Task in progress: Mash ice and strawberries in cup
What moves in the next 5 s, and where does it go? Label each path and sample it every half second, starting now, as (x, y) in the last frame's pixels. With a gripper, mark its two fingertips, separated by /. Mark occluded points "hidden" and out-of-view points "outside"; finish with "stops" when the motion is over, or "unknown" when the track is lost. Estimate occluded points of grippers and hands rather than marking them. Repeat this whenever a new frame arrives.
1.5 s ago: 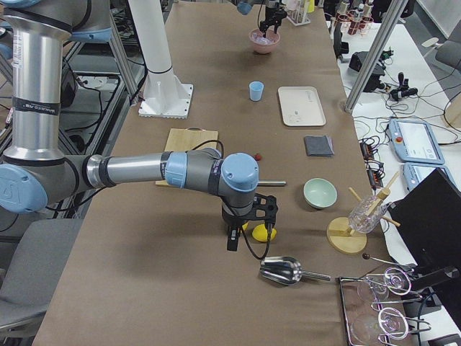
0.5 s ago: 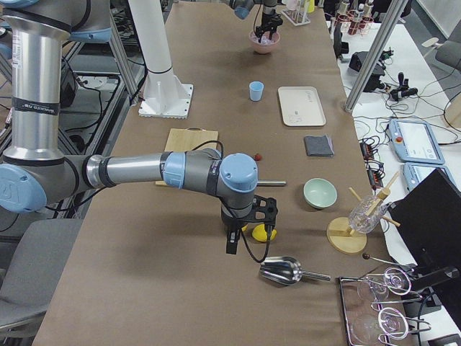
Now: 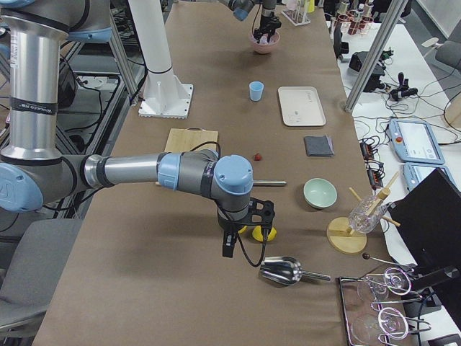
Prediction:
clear ice cube: (264, 40) (263, 41) (263, 41) (265, 39) (268, 35) (269, 36) (265, 45) (259, 56) (254, 71) (257, 80) (258, 83)
robot's left gripper: (269, 44)/(259, 47) (268, 46)/(259, 48) (267, 47)/(260, 49) (266, 47)/(261, 48) (268, 43)/(266, 44) (276, 30)/(274, 31) (279, 32)/(277, 33) (262, 56)/(261, 57) (255, 74)/(254, 75) (260, 82)/(259, 83) (262, 84)/(261, 86)
robot's right gripper: (234, 225)/(230, 252) (233, 226)/(228, 253) (234, 225)/(229, 253) (237, 223)/(232, 251) (238, 221)/(233, 249) (238, 218)/(235, 246) (239, 217)/(236, 244) stops

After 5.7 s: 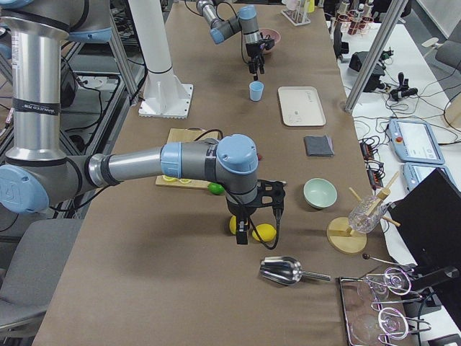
robot's left gripper: (264, 76)/(258, 82) (268, 53)/(263, 60) (273, 32)/(271, 39) (272, 23)/(270, 30) stops
robot's right gripper: (247, 213)/(245, 240) (259, 207)/(262, 234) (262, 193)/(267, 219) (265, 170)/(273, 193) (273, 146)/(282, 165) (274, 144)/(281, 162) (263, 145)/(270, 160) (257, 150)/(265, 164) (256, 152)/(264, 166) (256, 150)/(263, 163) (258, 154)/(261, 159)

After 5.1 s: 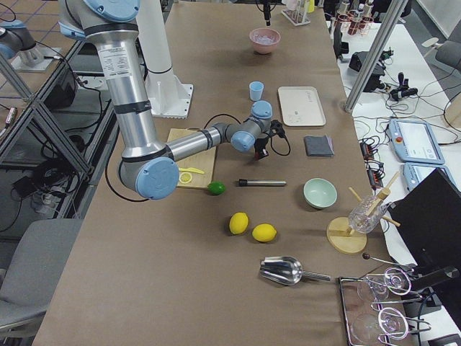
red strawberry: (258, 156) (272, 140) (268, 120) (262, 100) (258, 83) hidden hidden hidden hidden hidden hidden
robot's right gripper: (258, 154)/(261, 159) (270, 137)/(273, 142) (275, 97)/(277, 102) (264, 79)/(266, 84) (258, 80)/(259, 84) (257, 80)/(259, 85) (257, 79)/(260, 87) (264, 80)/(267, 93) (278, 111)/(279, 125) (278, 145)/(279, 160) (277, 169)/(279, 185)

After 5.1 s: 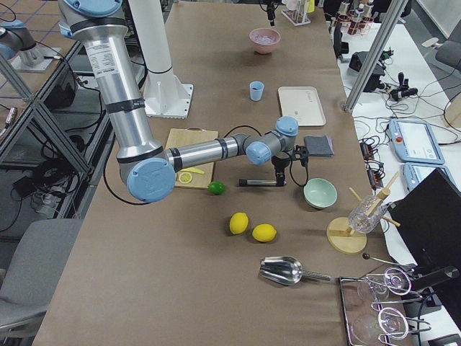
steel muddler with black tip: (262, 183) (262, 183) (263, 181) (272, 158) (283, 131) (289, 105) (284, 82) (278, 68) (273, 62) (272, 63) (269, 65)
robot's left gripper: (275, 21)/(274, 28) (275, 22)/(274, 29) (276, 23)/(274, 29) (276, 22)/(275, 29) (275, 20)/(274, 27) (267, 5)/(269, 13) outside/(262, 3) outside/(260, 2) outside/(259, 3) stops
robot's right gripper: (277, 170)/(279, 186) (276, 175)/(277, 190) (277, 180)/(278, 185) (291, 166)/(292, 171) (306, 136)/(307, 141) (299, 95)/(301, 100) (293, 69)/(296, 73) (290, 55)/(293, 58) (278, 48)/(281, 52) (279, 52)/(282, 56) (277, 52)/(279, 55)

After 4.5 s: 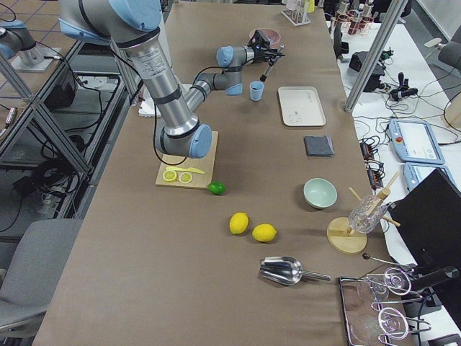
steel muddler with black tip: (272, 63) (269, 65) (266, 68) (264, 70) (262, 73) (261, 75) (264, 68) (267, 62) (266, 68) (265, 74) (266, 72)
robot's right gripper: (279, 52)/(282, 56) (276, 52)/(279, 56) (272, 56)/(275, 59) (270, 61)/(272, 64) (267, 66)/(269, 70) (267, 64)/(269, 68) (269, 53)/(272, 56) (274, 50)/(276, 54) (275, 60)/(277, 64) (272, 64)/(274, 68) (271, 67)/(273, 70)

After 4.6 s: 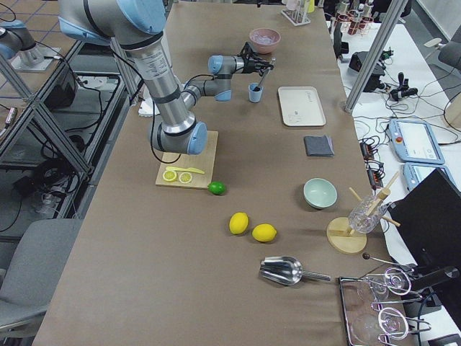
steel muddler with black tip: (264, 76) (267, 70) (270, 65) (277, 64) (293, 79) (300, 98) (290, 125) (279, 142) (267, 159) (256, 176) (259, 180)
robot's left gripper: (254, 3)/(260, 9) (254, 3)/(260, 9) (255, 3)/(260, 9) (256, 4)/(261, 9) (261, 0)/(265, 6) outside/(270, 5) (269, 8)/(270, 13) (271, 11)/(271, 16) (273, 15)/(273, 20) (273, 17)/(273, 23) (273, 20)/(273, 26)
robot's right gripper: (271, 65)/(274, 68) (271, 68)/(273, 71) (273, 61)/(276, 65) (281, 47)/(284, 50) (301, 56)/(304, 60) (316, 97)/(318, 102) (306, 123)/(306, 128) (286, 152)/(287, 158) (273, 169)/(274, 174) (270, 176)/(271, 181) (274, 179)/(275, 184)

